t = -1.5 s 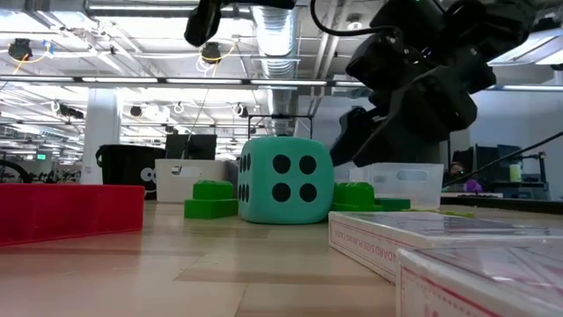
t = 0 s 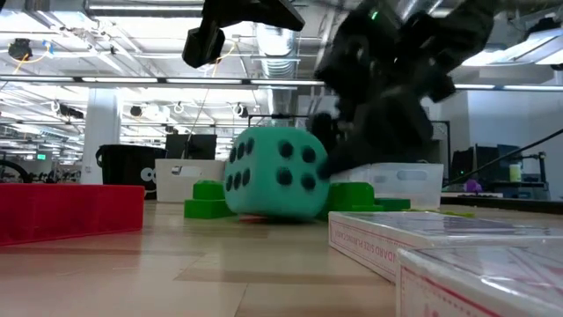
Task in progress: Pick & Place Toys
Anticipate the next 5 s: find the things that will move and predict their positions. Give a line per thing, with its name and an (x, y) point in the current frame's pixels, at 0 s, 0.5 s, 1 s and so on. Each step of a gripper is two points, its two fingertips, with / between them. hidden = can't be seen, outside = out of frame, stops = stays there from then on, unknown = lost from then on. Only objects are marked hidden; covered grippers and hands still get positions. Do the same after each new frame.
teal foam die: (278, 173) (261, 175) (244, 178) (241, 179) (241, 179) (241, 179) (252, 179) (261, 180) (266, 180) (270, 178) (271, 176)
robot's left gripper: (301, 16)/(301, 16) (302, 13)/(302, 13) (234, 37)/(234, 37) (188, 98)/(188, 98) (190, 101)/(190, 101) (185, 139)/(185, 139) (200, 165)/(200, 165) (212, 166)/(212, 166) (216, 164)/(216, 164) (218, 163)/(218, 163) (227, 159)/(227, 159)
robot's right gripper: (324, 182)/(291, 177) (287, 149)/(265, 150) (278, 135)/(257, 138) (279, 136)/(258, 139) (279, 135)/(258, 140) (283, 139)/(261, 143) (288, 139)/(263, 145) (283, 144)/(264, 145) (283, 151)/(267, 148) (299, 157)/(273, 158) (309, 162)/(281, 166)

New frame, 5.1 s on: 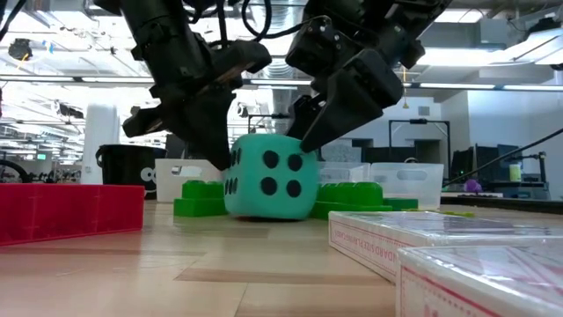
teal foam die: (271, 176) (270, 178) (269, 179) (267, 180) (265, 180) (256, 174) (258, 176) (262, 179) (276, 176) (293, 170) (292, 167)
long green building block: (347, 202) (354, 202) (361, 202) (368, 202) (385, 202) stops
robot's left gripper: (226, 160)/(226, 160) (227, 163)/(227, 163) (230, 162)/(230, 162) (231, 162)/(231, 162) (224, 164)/(224, 164) (211, 158)/(211, 158) (208, 163)/(208, 163) (220, 160)/(220, 160) (236, 145)/(236, 145) (250, 135)/(250, 135) (251, 134)/(251, 134)
robot's right gripper: (312, 161)/(284, 168) (308, 171)/(289, 174) (306, 174)/(292, 177) (312, 167)/(301, 179) (313, 175)/(332, 193) (297, 164)/(326, 180) (306, 148)/(314, 170) (339, 144)/(335, 178) (346, 144)/(350, 182) (343, 128)/(341, 169) (319, 126)/(313, 151)

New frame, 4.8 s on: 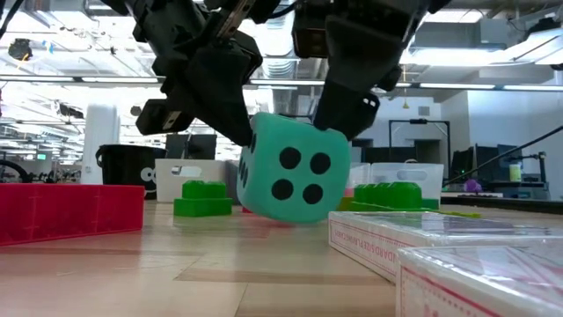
teal foam die: (293, 167) (289, 167) (286, 167) (281, 168) (272, 172) (263, 176) (259, 179) (275, 179) stops
robot's left gripper: (250, 134)/(250, 134) (253, 134)/(253, 134) (253, 135)/(253, 135) (243, 134)/(243, 134) (231, 76)/(231, 76) (231, 58)/(231, 58) (218, 133)/(218, 133) (240, 131)/(240, 131) stops
robot's right gripper: (320, 122)/(320, 155) (311, 127)/(300, 142) (299, 123)/(301, 142) (301, 136)/(306, 145) (299, 141)/(299, 141) (295, 135)/(298, 141) (307, 107)/(319, 151) (306, 120)/(320, 156) (301, 124)/(313, 154) (313, 119)/(317, 157) (304, 126)/(309, 159)

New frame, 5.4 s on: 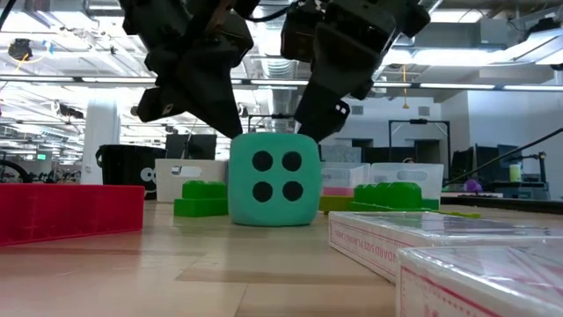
teal foam die: (274, 179) (283, 179) (271, 178) (254, 178) (246, 174) (255, 170) (250, 168) (240, 166) (240, 162) (244, 138) (267, 63)
long red building block: (69, 212) (69, 212) (69, 212) (69, 212) (68, 212) (67, 212) (67, 212) (67, 212) (67, 212) (60, 212) (27, 213)
long green building block: (389, 202) (389, 202) (389, 202) (389, 202) (397, 202) (412, 202) stops
robot's left gripper: (238, 127)/(238, 127) (247, 123)/(247, 123) (263, 115)/(263, 115) (172, 187)/(172, 187) (174, 194)/(174, 194) (186, 181)/(186, 181) (182, 186)/(182, 186) (182, 177)/(182, 177) (177, 185)/(177, 185) (148, 201)/(148, 201) (91, 214)/(91, 214)
robot's right gripper: (300, 115)/(293, 150) (354, 82)/(337, 121) (340, 79)/(348, 144) (268, 132)/(304, 176) (222, 223)/(280, 220) (232, 228)/(287, 219) (224, 199)/(288, 210) (221, 180)/(283, 198) (221, 183)/(282, 199) (229, 157)/(277, 172) (261, 66)/(299, 82)

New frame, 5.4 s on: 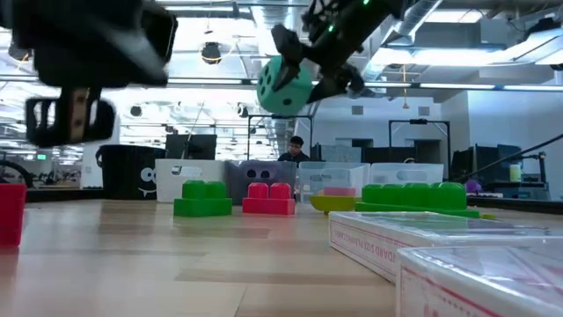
teal foam die: (284, 85) (277, 123) (276, 150) hidden hidden hidden hidden hidden hidden hidden hidden
robot's left gripper: (157, 59)/(157, 59) outside (248, 23)/(248, 23) (247, 26)/(247, 26) (253, 34)/(253, 34) (256, 49)/(261, 16) (274, 15)/outside outside outside (272, 5)/outside (270, 12)/outside
robot's right gripper: (275, 90)/(303, 102) (276, 126)/(294, 128) (291, 163)/(299, 161) (279, 118)/(289, 122) (276, 24)/(293, 44) outside outside/(469, 3) (526, 83)/(519, 121) (514, 121)/(465, 122) (486, 181)/(434, 168) (470, 181)/(412, 167)

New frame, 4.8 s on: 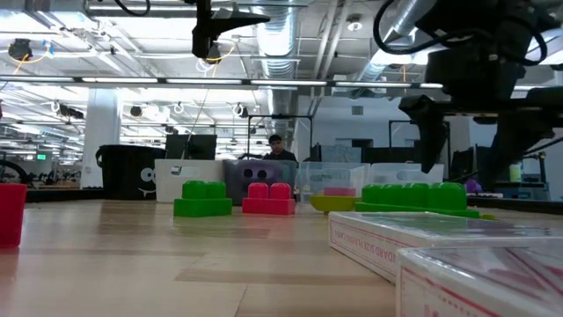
long green building block: (415, 202) (415, 202) (411, 202) (408, 202) stops
robot's left gripper: (270, 12)/outside (270, 12)/outside (270, 12)/outside (270, 13)/outside (269, 9)/outside (269, 10)/outside (269, 11)/outside (270, 12)/outside (269, 10)/outside outside outside
robot's right gripper: (480, 185)/(423, 173) (480, 213)/(417, 198) (411, 202)/(365, 185) (406, 190)/(358, 176) (426, 224)/(383, 213) (375, 185)/(374, 185) (350, 157)/(348, 157) (338, 145)/(362, 158) (345, 153)/(392, 163) (362, 197)/(412, 199) (359, 201)/(401, 201)

